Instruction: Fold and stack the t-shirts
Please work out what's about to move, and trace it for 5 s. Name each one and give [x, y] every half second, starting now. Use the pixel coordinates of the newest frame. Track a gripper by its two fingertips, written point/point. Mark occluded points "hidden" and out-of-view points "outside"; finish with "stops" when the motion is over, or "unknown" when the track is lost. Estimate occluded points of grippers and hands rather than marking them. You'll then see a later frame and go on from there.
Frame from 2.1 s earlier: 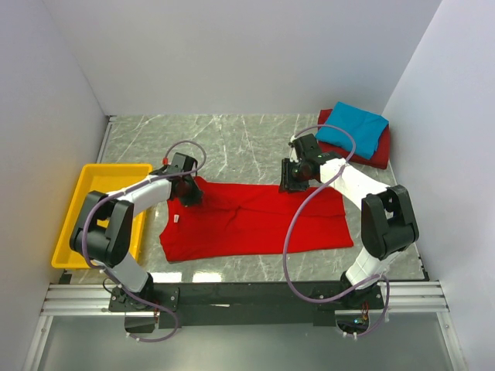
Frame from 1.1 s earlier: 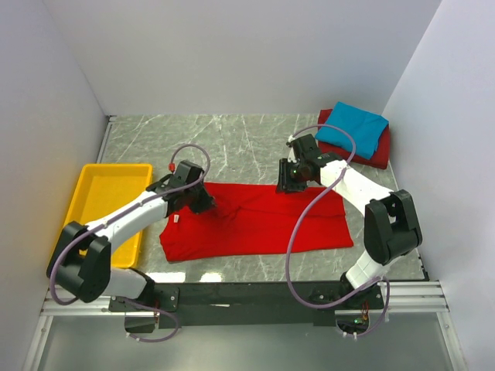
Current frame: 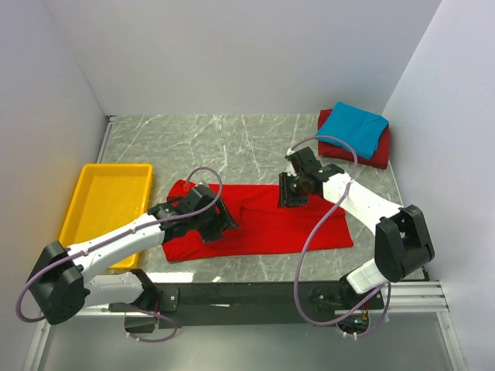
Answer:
robot's left gripper: [223, 236]/[238, 226] [194, 234]/[209, 221] [187, 248]/[203, 236] [183, 235]/[199, 223] [181, 235]/[197, 224] [182, 234]/[197, 223] [185, 234]/[201, 225] [194, 225]/[207, 217] [198, 195]/[209, 187] [193, 210]/[202, 204] [193, 227]/[202, 222]
robot's right gripper: [278, 206]/[286, 206] [256, 224]/[263, 222] [244, 246]/[252, 244] [235, 246]/[243, 244] [234, 247]/[242, 246] [235, 244]/[235, 244] [224, 221]/[224, 221] [232, 207]/[232, 207] stops

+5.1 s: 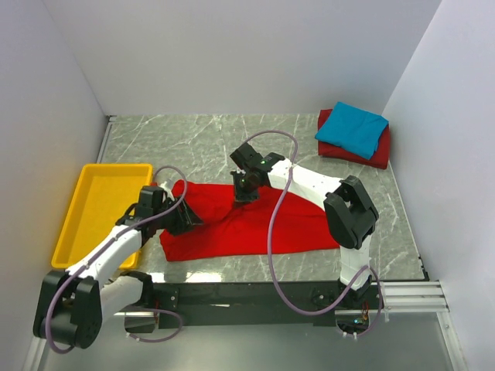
robot's left gripper: [194, 227]/[203, 222] [200, 219]/[208, 214] [204, 212]/[211, 208] [207, 215]/[207, 215] [203, 221]/[203, 221] [198, 235]/[198, 235] [191, 248]/[198, 242] [191, 228]/[200, 221] [202, 211]/[211, 205] [208, 215]/[216, 210] [210, 203]/[217, 199]
robot's right gripper: [236, 206]/[236, 206] [236, 205]/[236, 205] [239, 202]/[239, 202] [238, 202]/[238, 202] [242, 214]/[242, 214] [241, 232]/[241, 232] [240, 240]/[242, 239] [246, 232]/[256, 229] [291, 203]/[300, 204] [298, 204]/[307, 205] [297, 207]/[305, 208]

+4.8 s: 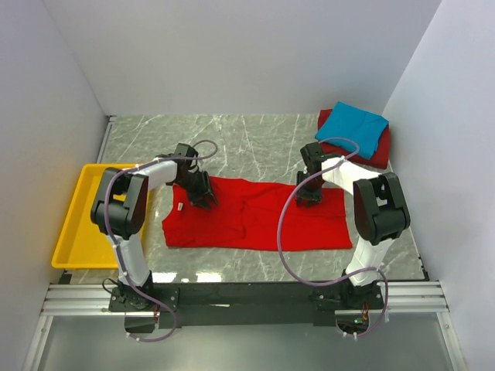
bright red t-shirt: [254, 215] [252, 212] [250, 208] [245, 211] [245, 211] [245, 210] [244, 206] [243, 201] stops
robot's left gripper: [210, 208]/[217, 204] [212, 194]/[218, 191] [218, 175]/[223, 173] [221, 154]/[226, 153] [215, 180]/[220, 177] [216, 188]/[221, 186] [224, 169]/[228, 167] [230, 161]/[235, 159] [226, 149]/[234, 147] [201, 212]/[210, 209] [197, 227]/[206, 224]
robot's right gripper: [297, 205]/[306, 206] [296, 213]/[305, 215] [281, 230]/[290, 232] [268, 230]/[277, 231] [277, 246]/[286, 247] [266, 249]/[275, 249] [243, 245]/[252, 246] [238, 242]/[247, 242] [248, 235]/[258, 236] [271, 264]/[281, 266] [268, 268]/[278, 270]

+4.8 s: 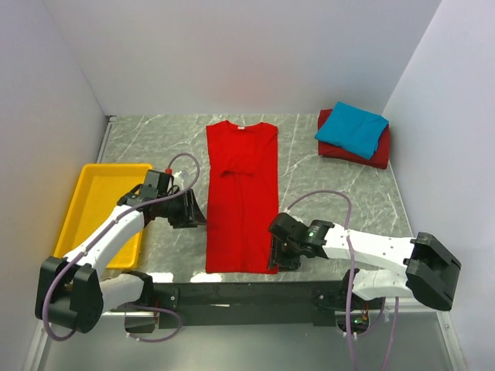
bright red t-shirt: [242, 198] [242, 198] [242, 198] [242, 198] [242, 198] [243, 198] [243, 197] [243, 194] [243, 186] [243, 179] [243, 172]
robot's left gripper: [197, 225]/[206, 222] [199, 234]/[209, 231] [203, 250]/[212, 247] [204, 259]/[210, 256] [204, 265]/[210, 262] [209, 267]/[211, 267] [209, 265]/[209, 265] [212, 261]/[212, 261] [220, 238]/[220, 238] [219, 212]/[219, 212] [216, 182]/[216, 182]
robot's right gripper: [268, 267]/[278, 269] [271, 270]/[281, 272] [276, 273]/[276, 273] [275, 273]/[275, 273] [275, 273]/[275, 273] [275, 273]/[275, 273] [278, 271]/[278, 271] [275, 260]/[275, 260] [279, 238]/[279, 238] [280, 212]/[280, 212] [276, 178]/[276, 178]

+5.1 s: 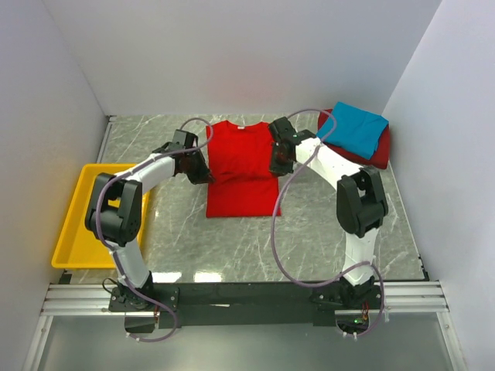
robot's left gripper: [215, 180]/[215, 180] [212, 177]/[213, 177] [202, 173]/[215, 165] [197, 198]/[210, 191] [197, 207]/[209, 200] [198, 207]/[210, 201] [199, 210]/[210, 205] [199, 213]/[207, 210] [201, 213]/[208, 210] [208, 210]/[208, 210] [206, 207]/[206, 207]
robot's right gripper: [275, 176]/[275, 176] [273, 174]/[273, 174] [269, 168]/[279, 170] [275, 199]/[285, 201] [272, 207]/[280, 209] [273, 212]/[280, 214] [271, 214]/[271, 214] [271, 214]/[271, 214] [271, 214]/[271, 214] [271, 214]/[271, 214] [273, 209]/[273, 209]

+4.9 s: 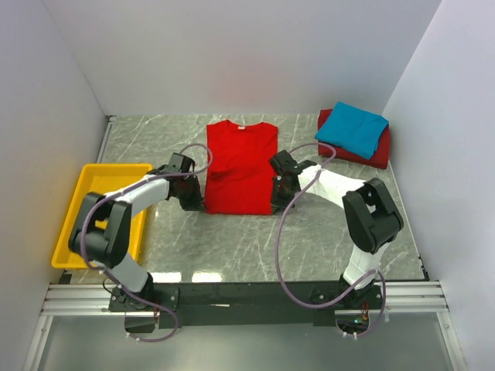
bright red t-shirt: [241, 169] [239, 169] [239, 189] [241, 206] [242, 207] [244, 204] [244, 201] stops
robot's left gripper: [206, 209]/[206, 209] [202, 205]/[202, 205] [198, 225]/[198, 225] [195, 236]/[195, 236] [202, 227]/[202, 227] [206, 207]/[206, 207] [205, 194]/[205, 194] [203, 187]/[203, 187] [197, 187]/[204, 182] [187, 178]/[199, 169] [203, 199]/[213, 193]
robot's right gripper: [273, 212]/[273, 212] [274, 198]/[274, 198] [279, 218]/[279, 218] [284, 230]/[284, 230] [286, 219]/[286, 219] [286, 195]/[286, 195] [279, 179]/[279, 179] [274, 169]/[274, 169] [269, 168]/[277, 169] [268, 161]/[283, 163] [281, 179]/[293, 182]

